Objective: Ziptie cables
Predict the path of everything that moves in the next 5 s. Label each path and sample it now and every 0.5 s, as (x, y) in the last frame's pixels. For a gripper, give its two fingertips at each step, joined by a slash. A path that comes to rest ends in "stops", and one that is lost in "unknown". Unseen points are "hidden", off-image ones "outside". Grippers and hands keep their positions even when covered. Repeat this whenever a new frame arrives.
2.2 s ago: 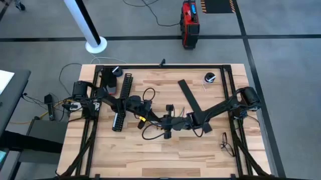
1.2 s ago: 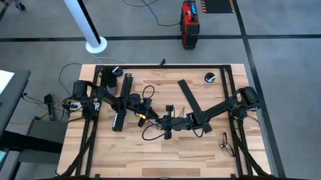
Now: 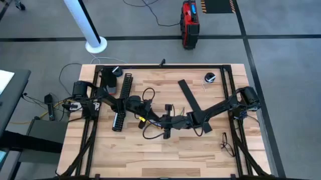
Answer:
right gripper: (152, 123)/(152, 121) (152, 123)/(152, 121) (152, 123)/(152, 121) (152, 123)/(152, 121) (151, 122)/(151, 120) (151, 121)/(151, 119) (150, 120)/(150, 118) (151, 122)/(151, 119) (153, 126)/(153, 120) (158, 127)/(159, 120) (158, 117)/(160, 112)

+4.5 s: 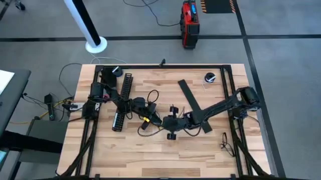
right gripper: (159, 127)/(160, 120) (158, 117)/(160, 111) (157, 117)/(159, 112) (156, 117)/(158, 113) (157, 117)/(158, 114) (157, 117)/(158, 115) (160, 119)/(160, 117) (158, 118)/(159, 116) (156, 117)/(157, 115) (154, 120)/(155, 118) (154, 119)/(155, 117)

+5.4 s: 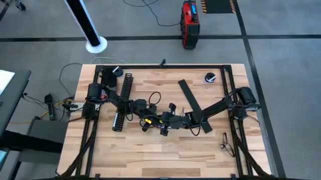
multicolored cable bundle: (165, 123) (165, 123) (166, 124) (166, 125) (167, 125) (167, 126) stops
black zip tie: (160, 118) (160, 119) (160, 120) (161, 120) (161, 122) (162, 122) (162, 123) (162, 124) (164, 126) stops
left gripper: (161, 125)/(162, 123) (162, 125)/(163, 124) (162, 125)/(164, 124) (164, 125)/(165, 124) (164, 127)/(166, 126) (164, 129)/(165, 127) (163, 130)/(165, 128) (162, 130)/(164, 129) (162, 131)/(165, 129) stops
right gripper: (153, 118)/(154, 116) (153, 117)/(154, 115) (154, 116)/(155, 114) (154, 116)/(155, 114) (155, 114)/(156, 112) (155, 114)/(156, 112) (155, 114)/(156, 112) (156, 114)/(157, 112) (160, 120)/(161, 116) (164, 127)/(166, 122) (162, 127)/(164, 122)

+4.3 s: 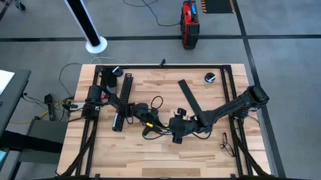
right gripper: (165, 127)/(167, 122) (163, 127)/(165, 122) (160, 127)/(163, 122) (157, 122)/(159, 117) stops

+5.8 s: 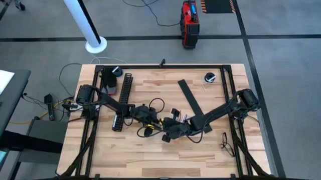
black zip tie: hidden hidden hidden hidden hidden hidden hidden (172, 125) (171, 124) (164, 125) (163, 125)
right gripper: (158, 124)/(160, 120) (158, 124)/(160, 120) (158, 124)/(160, 120) (158, 124)/(160, 120) (159, 122)/(161, 119) (159, 122)/(161, 120) (160, 126)/(161, 124) (162, 131)/(162, 129) (162, 134)/(162, 132) (157, 132)/(157, 130) (154, 129)/(154, 127)

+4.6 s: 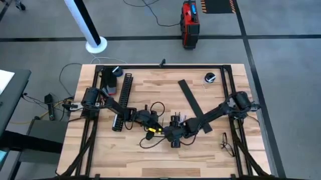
black zip tie: (163, 125) (163, 125) (163, 125) (163, 124) (163, 123) (163, 120) (163, 115) (163, 117) (163, 118) (163, 115) (162, 114)
left gripper: (162, 132)/(164, 130) (162, 132)/(164, 130) (162, 131)/(164, 130) (162, 130)/(164, 129) (162, 129)/(164, 128) (163, 127)/(164, 126) (164, 123)/(165, 121) (164, 122)/(165, 120) (164, 122)/(165, 121) (164, 120)/(165, 118) (164, 119)/(166, 118)
right gripper: (156, 132)/(156, 129) (154, 129)/(154, 127) (155, 130)/(155, 128) (157, 132)/(157, 129) (157, 132)/(157, 130) (158, 132)/(158, 130) (158, 132)/(158, 130) (157, 132)/(157, 130) (157, 128)/(157, 126) (163, 124)/(164, 122) (167, 124)/(169, 122)

